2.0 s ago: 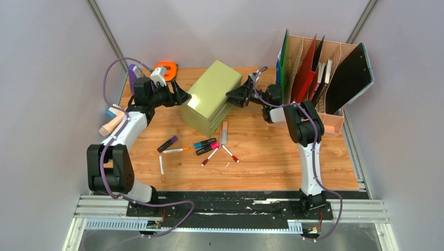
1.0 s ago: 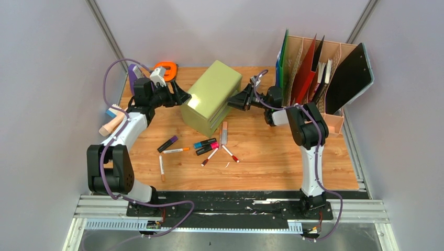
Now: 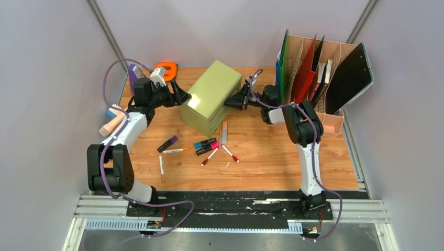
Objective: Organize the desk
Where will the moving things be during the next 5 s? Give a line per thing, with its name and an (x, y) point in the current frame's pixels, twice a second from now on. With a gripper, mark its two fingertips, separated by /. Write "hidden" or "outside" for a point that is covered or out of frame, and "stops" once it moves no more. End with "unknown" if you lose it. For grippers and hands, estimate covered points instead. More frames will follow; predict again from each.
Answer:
robot's left gripper: (179, 98)/(190, 96) (179, 96)/(190, 95) (182, 96)/(193, 95) (182, 95)/(193, 95) (180, 95)/(192, 94) (176, 93)/(191, 93) (171, 87)/(188, 89) (167, 81)/(184, 85) (169, 83)/(186, 85) (173, 84)/(189, 85) (177, 86)/(192, 86)
robot's right gripper: (224, 101)/(224, 103) (221, 98)/(221, 101) (220, 97)/(220, 98) (220, 97)/(220, 98) (221, 98)/(221, 98) (222, 96)/(225, 100) (224, 93)/(233, 88) (225, 87)/(237, 78) (220, 88)/(230, 89) (219, 89)/(227, 95) (219, 90)/(224, 97)

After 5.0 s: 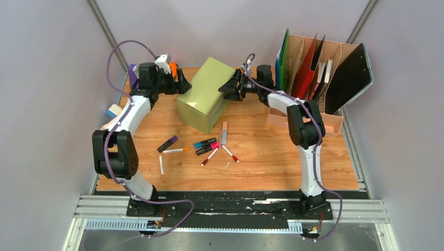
robot's right gripper: (219, 90)/(224, 98) (219, 89)/(220, 96) (221, 89)/(220, 95) (222, 90)/(221, 96) (223, 89)/(223, 96) (223, 91)/(226, 99) (227, 93)/(232, 100) (228, 96)/(235, 99) stops

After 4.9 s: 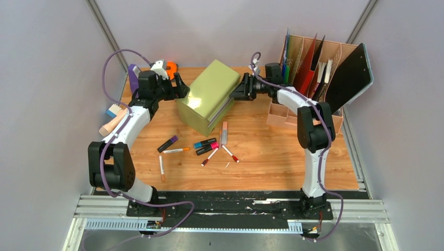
robot's right gripper: (230, 96)/(234, 98) (229, 97)/(233, 100) (228, 96)/(231, 99) (228, 96)/(230, 99) (228, 96)/(229, 98) (229, 97)/(229, 98) (229, 97)/(231, 101) (229, 92)/(230, 97) (226, 90)/(226, 96) (226, 91)/(225, 96) (229, 92)/(230, 97)

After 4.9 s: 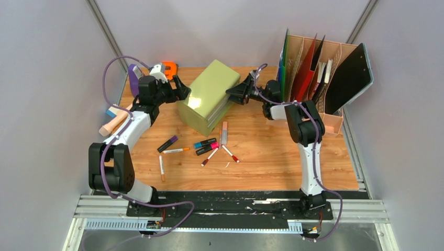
green drawer box: (209, 98) (209, 98) (209, 98) (210, 98) (211, 98) (211, 98) (211, 98) (206, 95) (202, 93) (198, 90) (197, 90)
green folder: (283, 67) (286, 67) (291, 66) (295, 65) (290, 66) (284, 67) stops
blue folder: (280, 69) (284, 68) (286, 66) (288, 65) (285, 67) (281, 69) stops
robot's left gripper: (175, 92)/(190, 89) (174, 92)/(190, 89) (174, 92)/(190, 89) (172, 90)/(188, 89) (172, 73)/(190, 77) (204, 88)/(218, 102) (200, 94)/(213, 109) (192, 90)/(201, 107) (177, 85)/(185, 102) (193, 92)/(204, 107) (202, 101)/(212, 114)
robot's right gripper: (227, 91)/(228, 96) (231, 96)/(231, 97) (233, 97)/(234, 99) (240, 102)/(241, 103) (238, 104)/(244, 104) (236, 111)/(241, 106) (239, 117)/(244, 111) (239, 118)/(244, 112) stops

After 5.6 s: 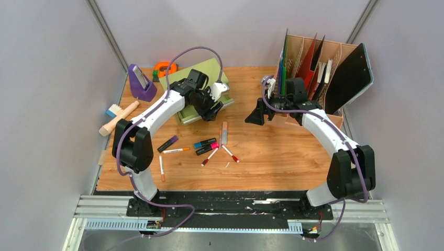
white marker with orange cap: (176, 150) (176, 150) (176, 150) hidden (176, 150) (176, 150) hidden hidden (196, 114) hidden hidden
robot's left gripper: (209, 111)/(216, 120) (205, 111)/(215, 126) (172, 118)/(183, 135) (170, 146)/(175, 163) (177, 140)/(178, 156) (177, 142)/(177, 155) (173, 149)/(174, 157) (180, 152)/(180, 153) (192, 107)/(193, 108) (200, 100)/(205, 107) (186, 108)/(194, 124)

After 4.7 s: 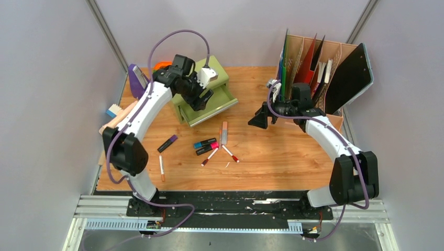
white marker with red cap: (230, 153) (230, 153) (230, 153) hidden hidden (239, 161) hidden hidden (210, 107) hidden (208, 108)
robot's left gripper: (195, 97)/(205, 108) (195, 123)/(199, 141) (232, 144)/(227, 160) (238, 150)/(232, 162) (238, 158)/(236, 162) (255, 152)/(254, 153) (236, 105)/(237, 107) (216, 94)/(217, 97) (211, 94)/(219, 107) (196, 112)/(202, 129) (194, 146)/(196, 162)
robot's right gripper: (248, 122)/(254, 114) (248, 122)/(254, 114) (264, 109)/(274, 105) (271, 107)/(281, 104) (271, 107)/(281, 104) (273, 107)/(283, 104) stops

